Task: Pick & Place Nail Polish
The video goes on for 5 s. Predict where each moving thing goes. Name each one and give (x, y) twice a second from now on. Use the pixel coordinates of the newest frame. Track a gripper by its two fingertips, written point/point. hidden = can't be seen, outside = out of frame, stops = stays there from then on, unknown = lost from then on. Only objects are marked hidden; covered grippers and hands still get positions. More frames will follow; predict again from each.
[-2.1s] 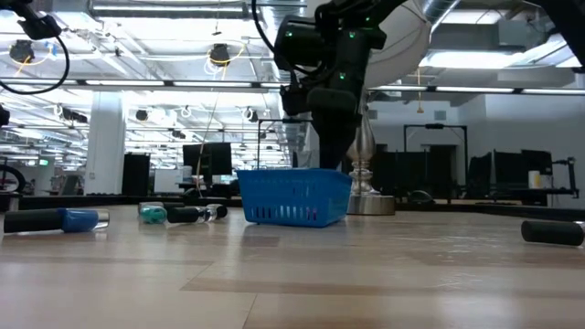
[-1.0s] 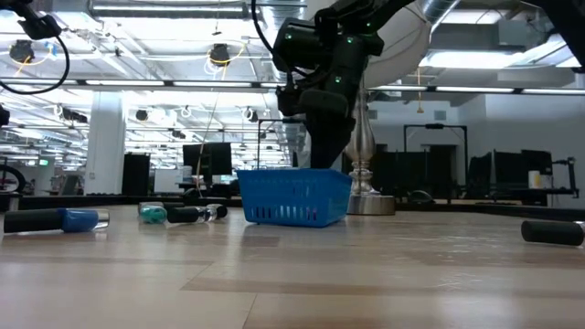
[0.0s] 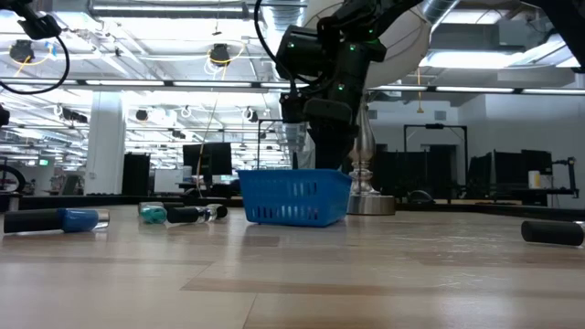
silvery nail polish bottle: (562, 233) (562, 233) (562, 233) (562, 233) (562, 233) (523, 206) (369, 145) (308, 170) hidden hidden hidden
robot's right gripper: (319, 186)/(321, 187) (319, 141)/(324, 147) (437, 112)/(434, 122) (531, 201)/(513, 206) (571, 261)/(547, 257) (504, 219)/(499, 220) (333, 125)/(335, 127) (285, 168)/(287, 169) (286, 177)/(290, 180) (376, 73)/(379, 90) (555, 145)/(535, 159)

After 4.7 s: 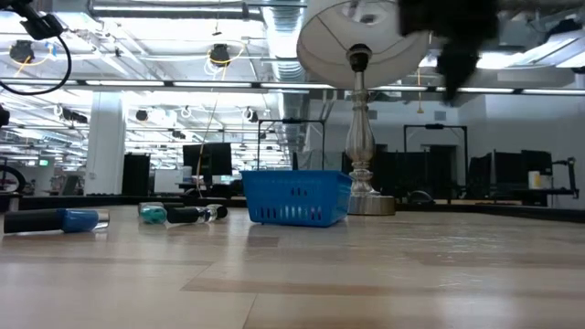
pink nail polish bottle: hidden hidden hidden hidden (462, 151) (348, 144) (315, 167) (309, 199) (306, 211) stops
robot's right gripper: (445, 89)/(443, 105) outside/(573, 192) outside outside (537, 184)/(533, 187) (335, 136)/(336, 138) (324, 181)/(324, 181) (312, 166)/(314, 170) outside/(247, 10) outside outside

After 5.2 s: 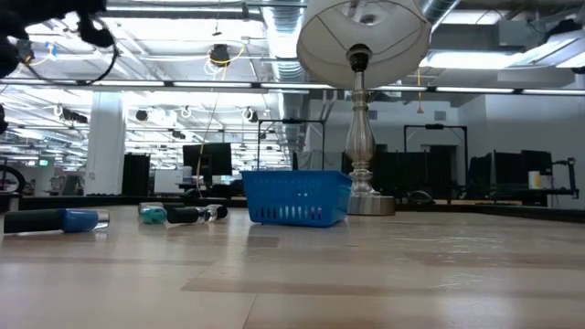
black nail polish bottle: (161, 208) (161, 208) (161, 208) (161, 208) (161, 208) (161, 208) (231, 148) (281, 137) (294, 174) hidden hidden
robot's left gripper: outside (200, 21)/(200, 21) (197, 114)/(203, 110) (174, 178)/(181, 178) (156, 208)/(161, 210) (154, 213)/(157, 213) (236, 115)/(240, 108) (285, 146)/(287, 140) (286, 187)/(290, 182) (253, 117)/(250, 108) (227, 159)/(204, 156)

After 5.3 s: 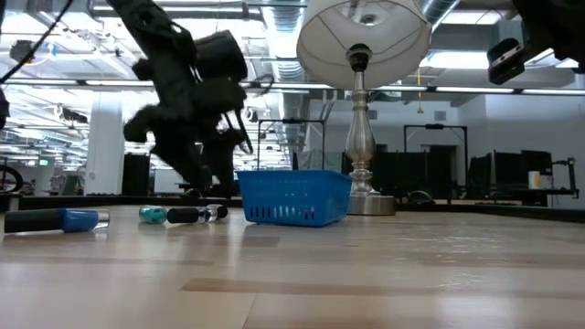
pale green nail polish bottle: (215, 211) (178, 210) (150, 209) (150, 209) (154, 209) (230, 137) (296, 146) (294, 172) (290, 189) stops
teal nail polish bottle: (153, 215) (153, 215) (153, 215) (153, 215) (153, 215) (153, 215) (153, 215) (153, 215) (153, 215) (151, 215) (160, 203)
robot's left gripper: (232, 192)/(206, 193) (224, 225)/(204, 227) (203, 169)/(205, 168) (146, 215)/(146, 219) (143, 222)/(143, 222) (227, 143)/(228, 142) (297, 152)/(298, 150) (297, 166)/(299, 163) (201, 116)/(177, 103) (168, 194)/(134, 192) (155, 233)/(133, 235)
robot's right gripper: outside outside outside (510, 4)/(510, 4) stops

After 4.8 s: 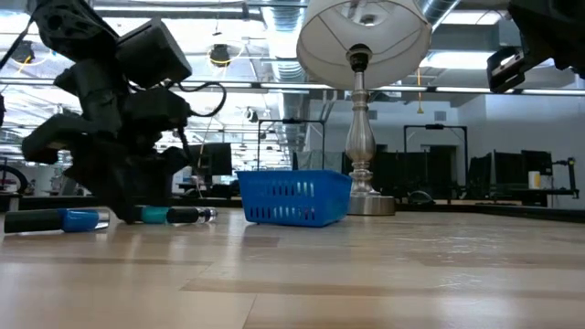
teal nail polish bottle: (149, 215) (181, 181) (232, 168) (295, 170) hidden hidden hidden hidden hidden hidden hidden
dark purple nail polish bottle: (191, 215) (191, 215) (191, 215) (191, 215) (191, 215) (191, 215) (186, 214) (185, 214) (221, 138) (271, 119) (289, 149)
robot's left gripper: (157, 233)/(123, 235) (161, 224)/(150, 224) (272, 104)/(270, 100) (304, 169)/(304, 168) (286, 142)/(294, 134) (205, 149)/(214, 142) (194, 216)/(204, 225) (192, 226)/(196, 230) (236, 121)/(241, 116) (285, 121)/(289, 115) (307, 153)/(311, 151)

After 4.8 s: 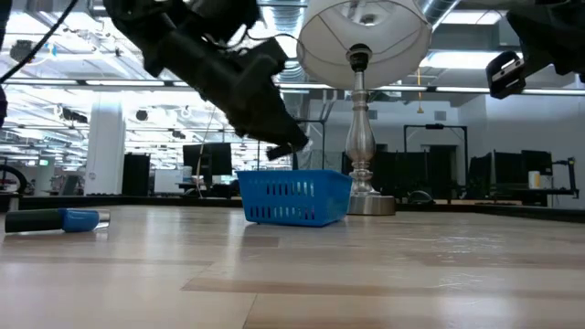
blue nail polish bottle: (57, 220) (57, 220) (57, 220) (57, 221) (61, 215) (106, 200) (203, 183) (300, 166) hidden hidden hidden
robot's left gripper: (305, 144)/(308, 141) (300, 121)/(306, 111) (122, 115)/(101, 88) (89, 205)/(61, 206) (81, 242)/(70, 247) (185, 152)/(183, 150) (277, 134)/(277, 132) (299, 128)/(301, 122) (255, 48)/(252, 34) outside (127, 11)/(127, 11)

